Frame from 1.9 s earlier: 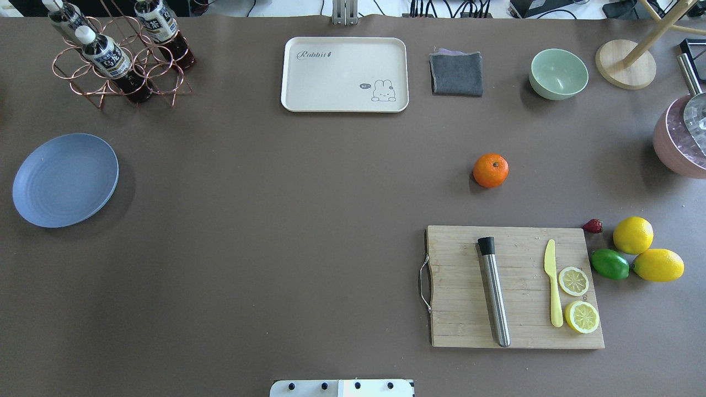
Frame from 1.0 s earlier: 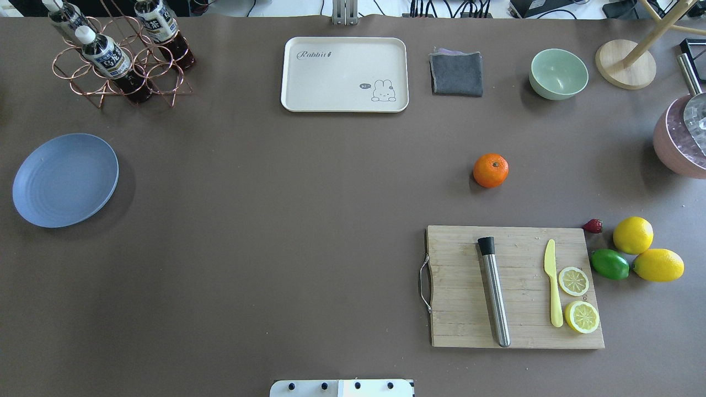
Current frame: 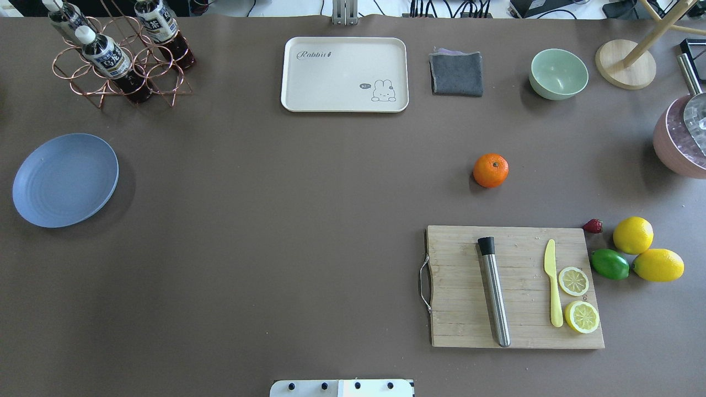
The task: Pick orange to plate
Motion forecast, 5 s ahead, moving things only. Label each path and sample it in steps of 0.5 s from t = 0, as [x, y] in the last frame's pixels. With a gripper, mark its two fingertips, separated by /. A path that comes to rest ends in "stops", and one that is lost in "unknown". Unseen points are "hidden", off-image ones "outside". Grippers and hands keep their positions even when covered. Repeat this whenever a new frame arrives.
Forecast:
robot's left gripper: outside outside outside outside outside outside outside outside outside outside/[1, 171] [5, 172]/[35, 181]
robot's right gripper: outside outside outside outside outside outside outside outside outside [668, 123]/outside [654, 119]/[697, 123]

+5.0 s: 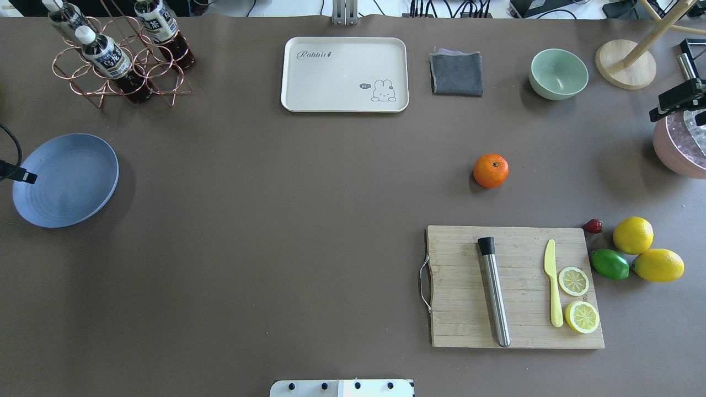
blue plate: [66, 181] [66, 181] [66, 181] [62, 183] [63, 192] [66, 193] [76, 173] [121, 162] [203, 165] [287, 169] [321, 199]
robot's left gripper: [7, 172]/[37, 181] [12, 176]/[42, 186] [9, 180]/[39, 189] [18, 186]/[36, 191] [31, 188]/[36, 190] [28, 182]/[29, 182] [36, 166]/[37, 166] [93, 160]/[94, 160] [194, 171]/[195, 170] [271, 192]/[273, 191] [298, 221]/[300, 221]
robot's right gripper: [654, 119]/[697, 123] [655, 116]/[699, 122] [655, 115]/[698, 121] [654, 114]/[698, 120] [654, 113]/[697, 119] [653, 111]/[696, 116] [640, 107]/[684, 111] [580, 113]/[623, 115] [523, 118]/[565, 120] [487, 131]/[528, 134] [481, 141]/[522, 144]

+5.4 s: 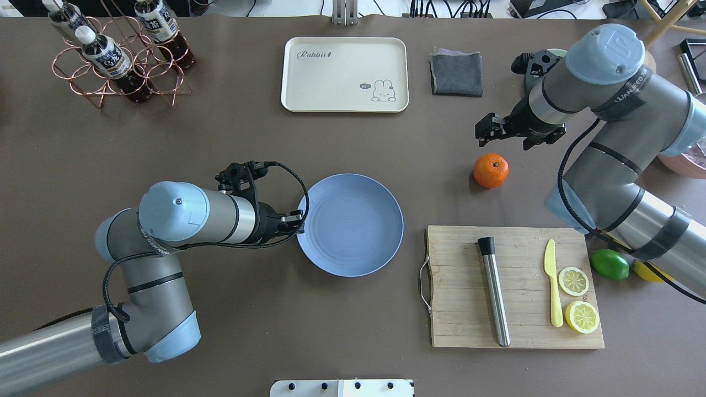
orange: [491, 170] [491, 170] [491, 170] [488, 171] [484, 170] [477, 162] [419, 165] [389, 187] [355, 224] [348, 227] [345, 220]
robot's left gripper: [295, 230]/[306, 227] [279, 230]/[314, 221] [277, 227]/[313, 217] [277, 226]/[312, 216] [277, 226]/[312, 217] [256, 197]/[292, 190] [204, 159]/[240, 158] [145, 125]/[181, 123] [124, 124]/[161, 122] [120, 128]/[157, 125] [110, 131]/[147, 129]
robot's right gripper: [478, 146]/[519, 149] [477, 153]/[515, 155] [470, 158]/[508, 161] [463, 166]/[500, 169] [466, 166]/[495, 168] [454, 154]/[484, 156] [402, 156]/[433, 160] [359, 187]/[391, 190] [334, 223]/[366, 225] [328, 216]/[363, 219] [330, 212]/[372, 215]

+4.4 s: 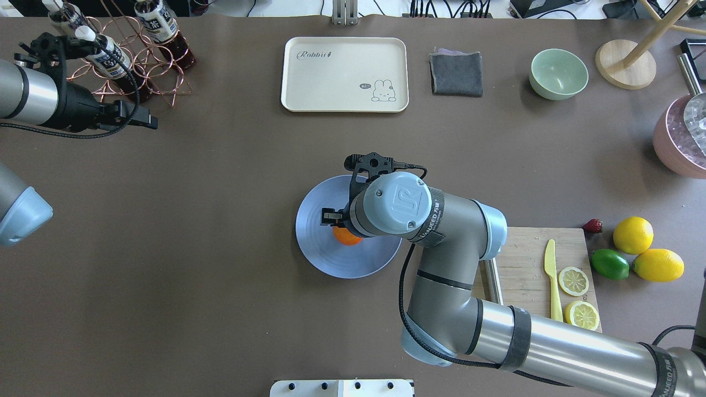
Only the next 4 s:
robot's left gripper: [121, 127]/[157, 125] [118, 128]/[155, 126] [37, 131]/[75, 137] outside outside outside outside outside outside
robot's right gripper: [329, 221]/[362, 223] [326, 213]/[368, 216] [370, 198]/[415, 201] [498, 164]/[544, 160] [639, 138]/[686, 133] outside outside stops

